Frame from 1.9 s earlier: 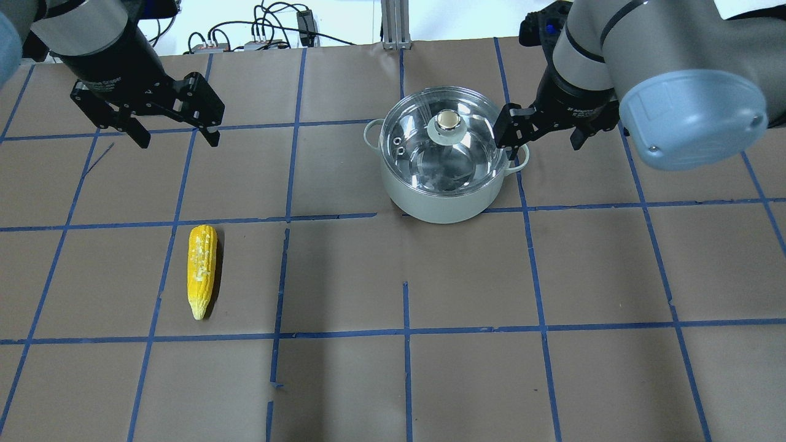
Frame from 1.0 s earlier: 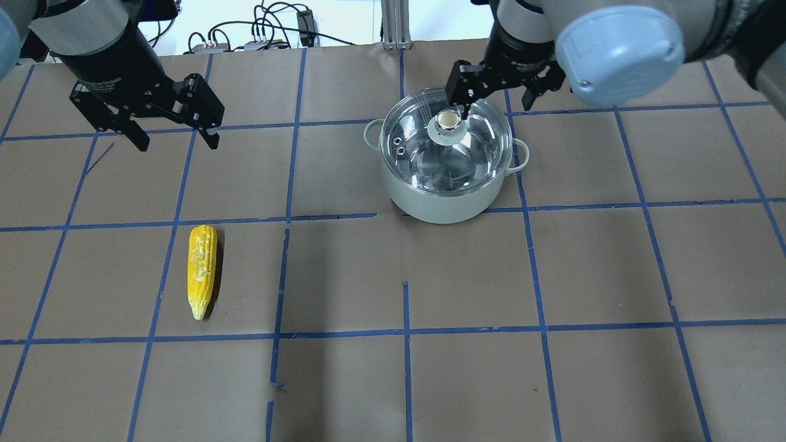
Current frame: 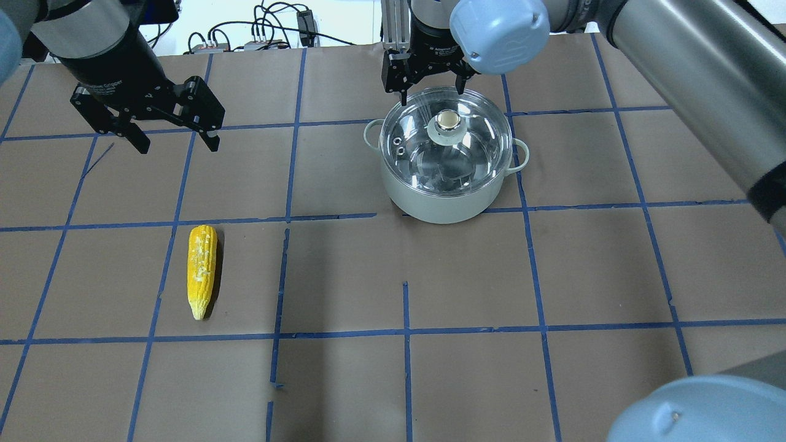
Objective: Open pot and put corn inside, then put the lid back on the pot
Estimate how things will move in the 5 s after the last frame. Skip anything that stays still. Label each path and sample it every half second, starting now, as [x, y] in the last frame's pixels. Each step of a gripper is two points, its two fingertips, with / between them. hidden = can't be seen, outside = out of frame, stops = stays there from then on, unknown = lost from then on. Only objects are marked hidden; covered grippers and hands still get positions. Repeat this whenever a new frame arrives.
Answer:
glass pot lid: [446, 140] [446, 140] [446, 140] [446, 140] [446, 140] [446, 140] [446, 140] [446, 140] [447, 140] [450, 138] [463, 129]
robot's right gripper: [405, 101]/[457, 92] [409, 106]/[460, 96] [410, 105]/[461, 95] [407, 102]/[458, 93] [406, 101]/[458, 91] [408, 104]/[459, 94] [418, 112]/[467, 103] [424, 121]/[471, 111] [427, 123]/[467, 115] [436, 122]/[461, 117] [441, 108]/[467, 103]

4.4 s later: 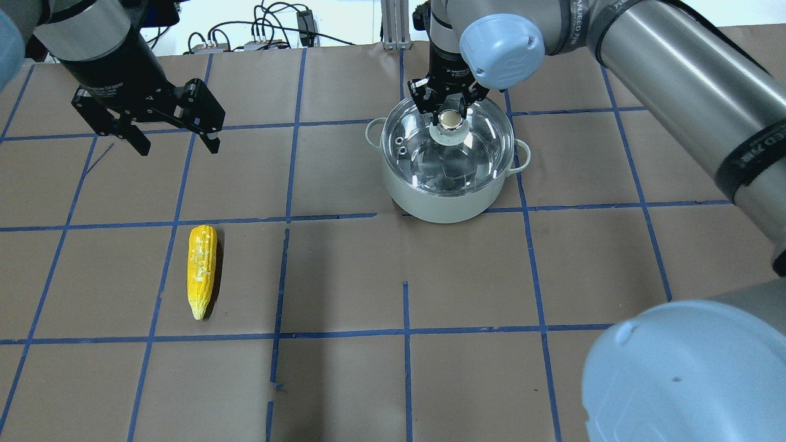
glass pot lid: [448, 140] [461, 131] [474, 121] [499, 130] [523, 151] [528, 161] [527, 162] [530, 162] [542, 160] [552, 158] [553, 159]
yellow corn cob: [201, 270] [201, 270] [201, 270] [201, 270] [201, 270] [204, 265] [214, 248] [245, 216] [317, 172] [389, 143] [425, 141]
robot's left gripper: [150, 150]/[214, 148] [150, 149]/[214, 147] [154, 155]/[216, 154] [170, 194]/[221, 192] [174, 234]/[218, 232] [186, 252]/[221, 249] [201, 245]/[214, 244] [233, 196]/[246, 194] [312, 147]/[326, 145] [383, 116]/[395, 114] [424, 109]/[435, 107]
robot's right gripper: [436, 122]/[461, 116] [439, 114]/[464, 108] [458, 85]/[488, 79] [486, 101]/[519, 95] [512, 125]/[545, 120] [515, 133]/[548, 127] [513, 135]/[546, 128] [514, 134]/[547, 128] [532, 133]/[564, 127] [540, 132]/[572, 126] [541, 133]/[574, 127]

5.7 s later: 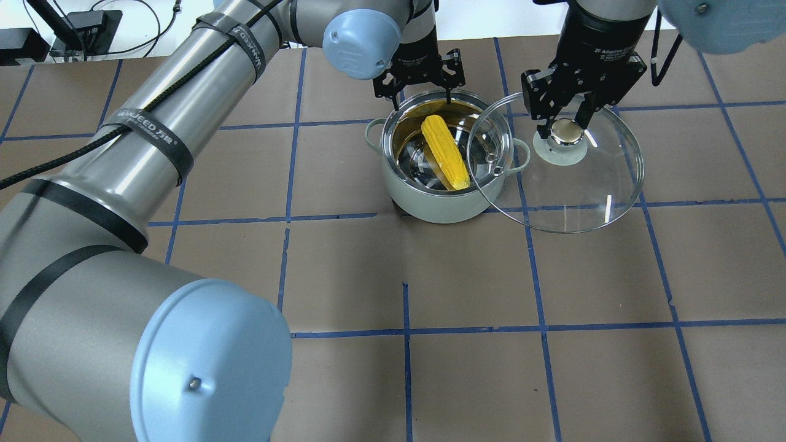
glass pot lid: [555, 161] [553, 159] [547, 164] [497, 152] [453, 147] [450, 146] stops
robot's left gripper: [397, 105]/[443, 99] [335, 95]/[385, 95] [233, 118]/[288, 119] [162, 126]/[226, 129] [169, 137]/[233, 136] [169, 141]/[232, 139] stops
robot's right gripper: [543, 134]/[575, 128] [542, 133]/[574, 127] [535, 137]/[567, 131] [479, 127]/[508, 121] [440, 125]/[466, 119] [434, 120]/[459, 115] stops

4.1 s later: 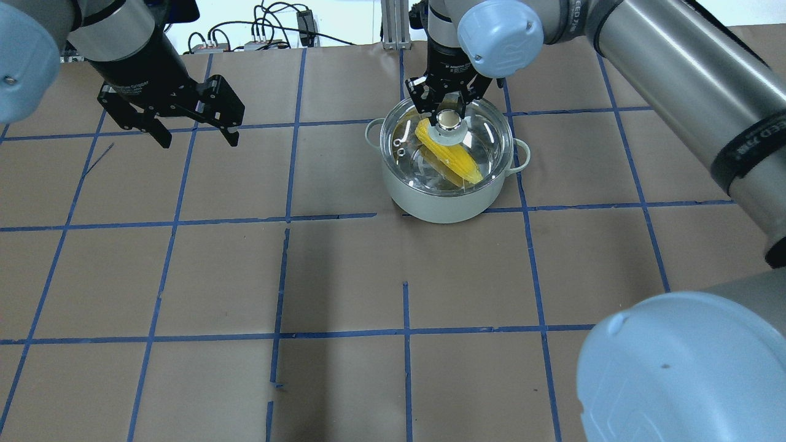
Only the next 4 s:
robot's right gripper: [434, 122]/[459, 116] [435, 122]/[460, 116] [433, 118]/[463, 111] [424, 113]/[471, 103] [423, 101]/[472, 90] [437, 96]/[492, 85] [502, 155]/[571, 141] [531, 204]/[602, 189] [525, 219]/[593, 205]

